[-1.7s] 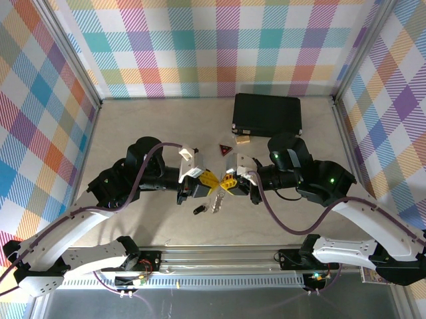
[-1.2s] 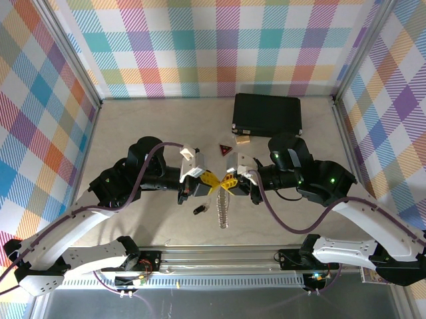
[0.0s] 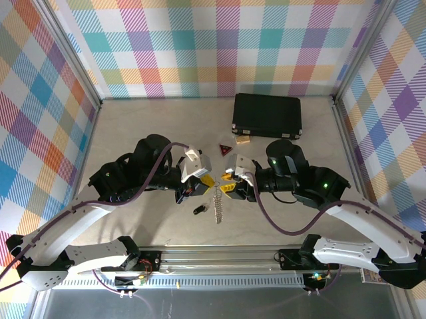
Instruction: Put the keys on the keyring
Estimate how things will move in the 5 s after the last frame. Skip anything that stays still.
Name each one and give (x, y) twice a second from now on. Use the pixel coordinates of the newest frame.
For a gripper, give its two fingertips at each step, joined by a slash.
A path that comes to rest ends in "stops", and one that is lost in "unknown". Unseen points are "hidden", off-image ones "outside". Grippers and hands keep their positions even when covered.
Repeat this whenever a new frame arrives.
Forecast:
metal keyring with dangling rings: (218, 201) (217, 197) (216, 193) (215, 192) (215, 192) (215, 191) (214, 191) (213, 188) (207, 186) (197, 183) (186, 181)
robot's left gripper: (213, 184)/(213, 185) (214, 185)/(214, 185) (212, 180)/(214, 187) (214, 179)/(215, 184) (215, 182)/(215, 183) (214, 182)/(214, 184) (213, 183)/(213, 183) (210, 179)/(211, 179) (200, 168)/(200, 168) (180, 165)/(180, 165) (176, 167)/(176, 167)
robot's right gripper: (221, 188)/(222, 179) (218, 185)/(218, 184) (219, 186)/(219, 185) (217, 185)/(217, 184) (217, 184)/(217, 183) (217, 185)/(217, 185) (216, 185)/(216, 184) (218, 196)/(223, 171) (226, 189)/(238, 173) (213, 197)/(225, 190) (203, 202)/(213, 197)

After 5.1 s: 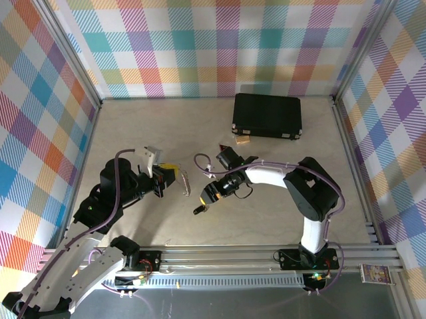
key with black fob: (201, 209) (201, 209) (201, 209) (201, 209) (201, 209) (201, 209) (200, 210) (199, 211) (200, 205) (202, 196) (204, 189)
robot's left gripper: (176, 167)/(177, 168) (176, 168)/(176, 168) (177, 167)/(177, 167) (176, 166)/(176, 166) (173, 167)/(173, 168) (172, 169)/(172, 169) (171, 170)/(171, 170) (170, 170)/(171, 170) (171, 171)/(171, 171) (177, 176)/(177, 176) (184, 173)/(184, 174)
robot's right gripper: (203, 202)/(212, 198) (201, 207)/(208, 203) (203, 209)/(208, 206) (204, 211)/(209, 206) (207, 215)/(211, 205) (205, 214)/(208, 204) (205, 212)/(206, 207) (204, 210)/(204, 210) (205, 208)/(205, 208) (206, 192)/(206, 191) (212, 175)/(212, 175)

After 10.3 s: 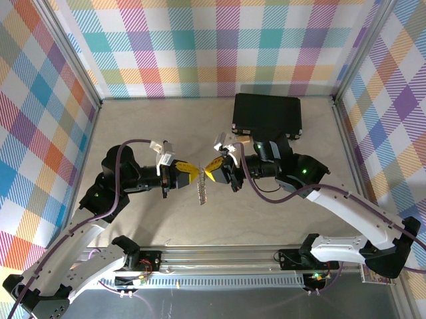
metal keyring with dangling rings: (202, 185) (202, 185) (202, 185) (201, 186) (201, 186) (201, 187) (201, 189) (200, 189) (200, 192) stops
key with black fob: (204, 177) (204, 177) (204, 177) (204, 177) (205, 179) (207, 181) (207, 183) (208, 184) (208, 187) stops
robot's left gripper: (198, 171)/(198, 172) (198, 171)/(198, 171) (198, 171)/(198, 171) (198, 171)/(198, 171) (199, 172)/(199, 173) (199, 175)/(199, 175) (199, 176)/(199, 176) (200, 177)/(200, 177) (199, 179)/(199, 179) (199, 181)/(199, 181) (199, 183)/(199, 183)
robot's right gripper: (206, 172)/(206, 171) (206, 172)/(206, 171) (206, 172)/(206, 171) (206, 172)/(206, 172) (205, 172)/(205, 172) (205, 174)/(205, 174) (204, 176)/(204, 175) (204, 177)/(204, 177) (204, 180)/(204, 179) (203, 182)/(203, 182) (203, 186)/(203, 186)

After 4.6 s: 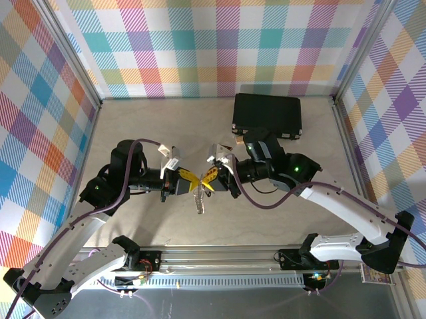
metal keyring with dangling rings: (200, 195) (200, 195) (200, 196) (200, 193) (200, 186) (200, 183) stops
key with black fob: (207, 190) (205, 189) (203, 188) (202, 185) (201, 180) (201, 175) (202, 174) (202, 174) (202, 174) stops
robot's left gripper: (199, 182)/(199, 182) (199, 183)/(199, 183) (199, 181)/(199, 181) (198, 176)/(198, 176) (197, 170)/(197, 170) (197, 167)/(197, 167) (198, 164)/(198, 164) stops
robot's right gripper: (203, 183)/(203, 183) (203, 186)/(203, 186) (203, 185)/(203, 185) (206, 188)/(206, 184) (208, 185)/(212, 172) (216, 164)/(220, 149) (214, 166)/(217, 151) (216, 164)/(218, 150) (212, 164)/(213, 155) (208, 166)/(208, 160) (206, 169)/(206, 161)

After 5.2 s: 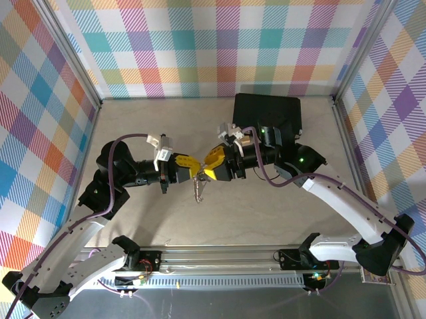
metal keyring with dangling rings: (198, 182) (201, 183) (201, 182) (202, 182) (202, 185) (205, 186) (206, 186) (205, 185) (207, 185) (208, 184) (205, 182)
robot's left gripper: (200, 165)/(200, 165) (200, 166)/(200, 167) (200, 167)/(200, 168) (199, 169)/(200, 173) (199, 170)/(200, 175) (202, 168)/(203, 174) (205, 168)/(205, 173) (206, 172)/(206, 172) (206, 170)/(206, 170) (205, 166)/(205, 166) (205, 165)/(205, 165)
robot's right gripper: (205, 171)/(205, 163) (203, 171)/(203, 165) (203, 170)/(203, 169) (206, 170)/(206, 169) (209, 173)/(209, 172) (212, 174)/(212, 173) (210, 175)/(210, 174) (210, 175)/(210, 174) (209, 176)/(209, 172) (206, 170)/(207, 164) (209, 172)/(209, 166)

